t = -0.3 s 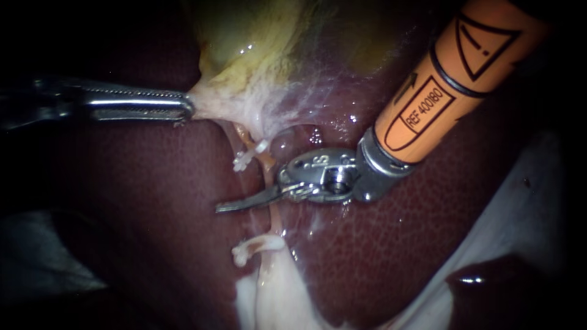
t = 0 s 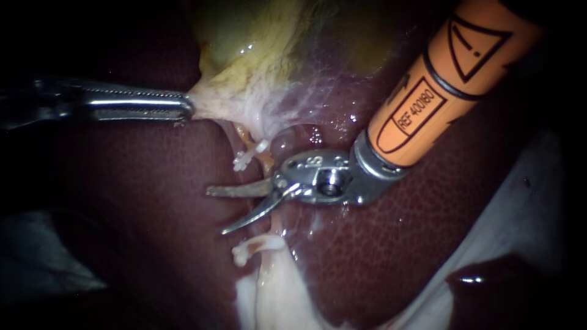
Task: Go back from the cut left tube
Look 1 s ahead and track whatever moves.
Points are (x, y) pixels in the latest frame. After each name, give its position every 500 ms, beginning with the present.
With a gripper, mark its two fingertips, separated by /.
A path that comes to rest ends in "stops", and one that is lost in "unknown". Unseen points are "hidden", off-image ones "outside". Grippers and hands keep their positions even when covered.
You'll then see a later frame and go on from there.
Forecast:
right gripper: (206, 191)/(222, 233) (256, 195)/(263, 241) (353, 164)/(355, 217)

